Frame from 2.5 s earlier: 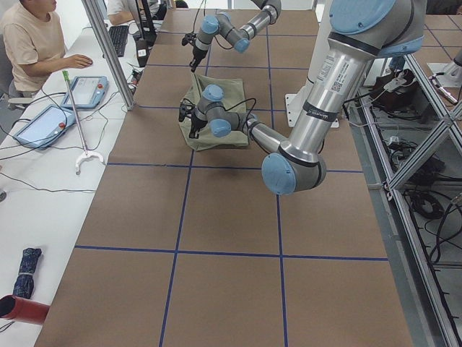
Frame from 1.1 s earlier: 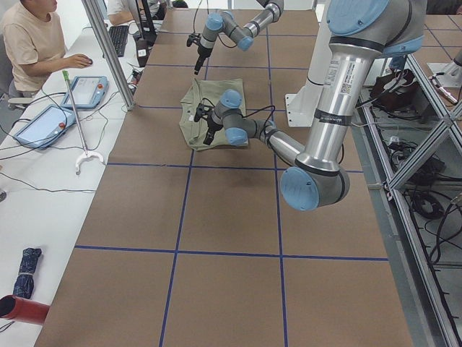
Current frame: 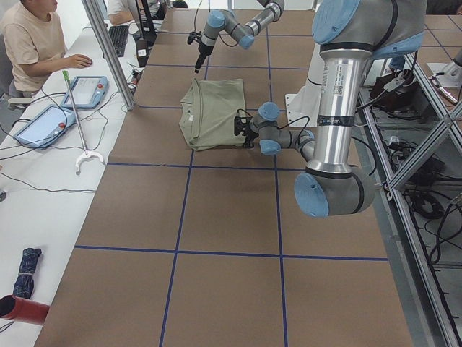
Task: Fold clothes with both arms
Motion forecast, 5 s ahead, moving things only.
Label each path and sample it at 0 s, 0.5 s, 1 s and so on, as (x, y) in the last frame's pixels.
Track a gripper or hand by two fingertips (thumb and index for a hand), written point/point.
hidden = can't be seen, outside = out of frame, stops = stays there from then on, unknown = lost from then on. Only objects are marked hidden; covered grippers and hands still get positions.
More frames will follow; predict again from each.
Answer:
olive green shirt: (214, 115) (213, 116) (213, 118) (210, 119) (197, 124) (191, 128) stops
robot's left gripper: (244, 146)/(244, 136) (244, 146)/(244, 141) (243, 148)/(243, 147) (210, 155)/(210, 154) (160, 156)/(161, 156) (142, 154)/(145, 150) (147, 147)/(156, 134) (149, 146)/(158, 133) (151, 149)/(160, 135) stops
robot's right gripper: (197, 74)/(201, 66) (197, 74)/(202, 66) (197, 74)/(202, 66) (198, 75)/(202, 67) (198, 75)/(202, 67) (198, 76)/(203, 68) (193, 91)/(199, 85) (199, 102)/(204, 97) (203, 103)/(208, 98) stops

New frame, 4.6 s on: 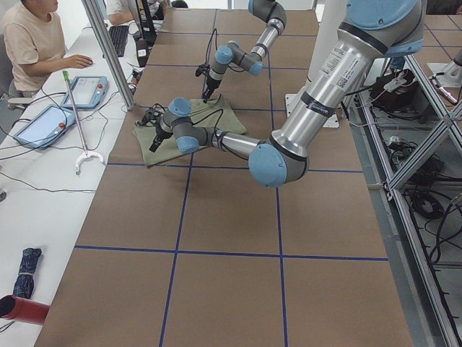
olive green shirt: (189, 129) (190, 128) (199, 122) (209, 116) (216, 112) stops
robot's left gripper: (152, 150)/(160, 137) (152, 150)/(161, 137) (152, 150)/(161, 137) (153, 148)/(161, 135) (154, 146)/(162, 133) (155, 147)/(164, 133) (158, 148)/(166, 134) (160, 147)/(168, 134) stops
robot's right gripper: (205, 103)/(207, 101) (207, 100)/(207, 100) (232, 91)/(232, 91) (245, 88)/(245, 88) (245, 89)/(246, 85) (246, 97)/(244, 87) (252, 100)/(249, 93) (253, 100)/(251, 95) (252, 98)/(251, 97) (249, 96)/(249, 96) (252, 87)/(252, 87)

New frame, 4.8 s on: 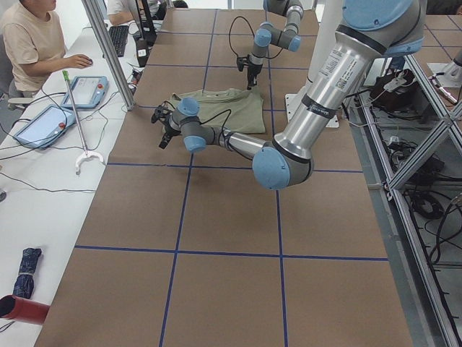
robot's left gripper: (161, 146)/(169, 133) (162, 147)/(170, 133) (165, 143)/(172, 129) (194, 139)/(200, 123) (241, 138)/(240, 122) (255, 135)/(251, 121) (261, 131)/(257, 118) (265, 131)/(260, 118) (265, 131)/(260, 119) (261, 126)/(261, 125) (261, 125)/(261, 124)
robot's right gripper: (249, 90)/(249, 90) (257, 89)/(257, 89) (251, 91)/(252, 84) (243, 85)/(245, 81) (242, 79)/(245, 78) (240, 79)/(244, 77) (241, 79)/(244, 78) (241, 80)/(244, 78) (240, 80)/(244, 78) (240, 83)/(246, 81) (249, 92)/(256, 89)

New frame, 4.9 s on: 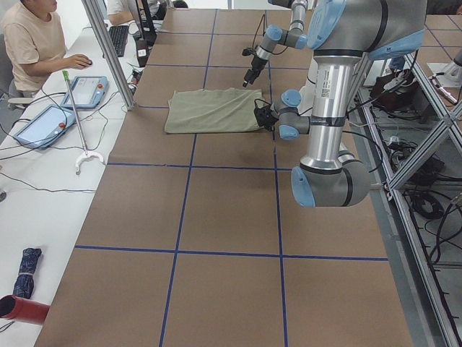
olive green shirt: (215, 111) (215, 111) (215, 111) (214, 110) (215, 110) (231, 107) (233, 108) (229, 111) (227, 112) stops
hand on the left: (84, 58)/(92, 62) (84, 57)/(92, 62) (62, 49)/(69, 49) (37, 39)/(42, 34) (14, 31)/(18, 21) (29, 35)/(34, 30) (44, 45)/(49, 45) (59, 59)/(64, 64) (54, 62)/(59, 66) stops
robot's left gripper: (261, 125)/(261, 125) (261, 125)/(261, 124) (261, 125)/(261, 124) (261, 125)/(261, 124) (263, 115)/(263, 114) (277, 86)/(277, 85) (266, 92)/(266, 91) (239, 100)/(239, 100) (223, 109)/(223, 108) (211, 118)/(211, 117) (208, 123)/(209, 119)
robot's right gripper: (247, 91)/(254, 87) (253, 98)/(260, 93) (253, 99)/(260, 95) (254, 99)/(256, 98) (255, 88)/(256, 88) (265, 68)/(265, 68) (255, 76)/(255, 75) (239, 79)/(240, 79) (228, 85)/(229, 84) (217, 93)/(217, 92) (211, 94)/(214, 92)

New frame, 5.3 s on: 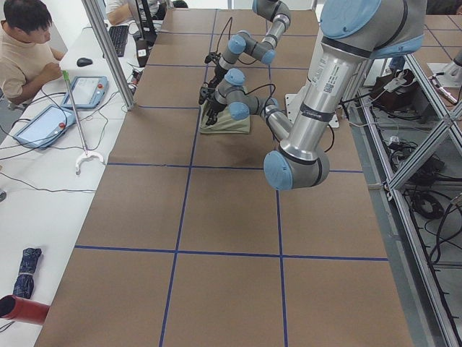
hand on the right: outside outside outside (67, 37)/(70, 32) (63, 49)/(68, 45) (59, 58)/(66, 56) (60, 61)/(67, 61) stops
robot's left gripper: (204, 126)/(206, 113) (201, 126)/(205, 112) (201, 126)/(205, 112) (201, 126)/(205, 112) (202, 126)/(206, 112) (209, 131)/(213, 118) (210, 131)/(213, 119) (195, 136)/(197, 124) (178, 142)/(181, 130) (180, 130)/(186, 117) (171, 141)/(183, 129)
robot's right gripper: (208, 91)/(214, 86) (222, 102)/(227, 94) (221, 105)/(225, 95) (201, 98)/(206, 88) (188, 87)/(193, 76) (189, 86)/(193, 76) (189, 85)/(193, 76) (190, 85)/(194, 76) (191, 85)/(195, 76) (191, 73)/(192, 65) (193, 39)/(191, 31)

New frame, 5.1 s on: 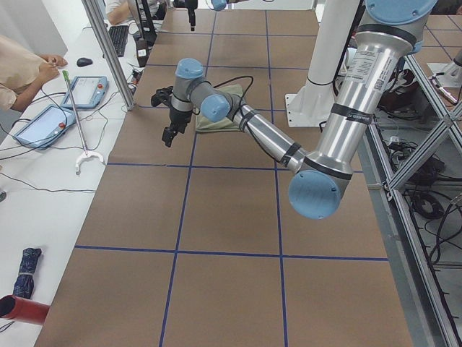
robot's left gripper: (169, 145)/(181, 133) (173, 190)/(187, 173) (192, 228)/(201, 205) (202, 254)/(211, 229) (205, 254)/(211, 228) (204, 250)/(211, 224) (203, 248)/(211, 223) stops
robot's right gripper: (193, 34)/(191, 26) (206, 13)/(204, 6) (225, 14)/(223, 8) stops

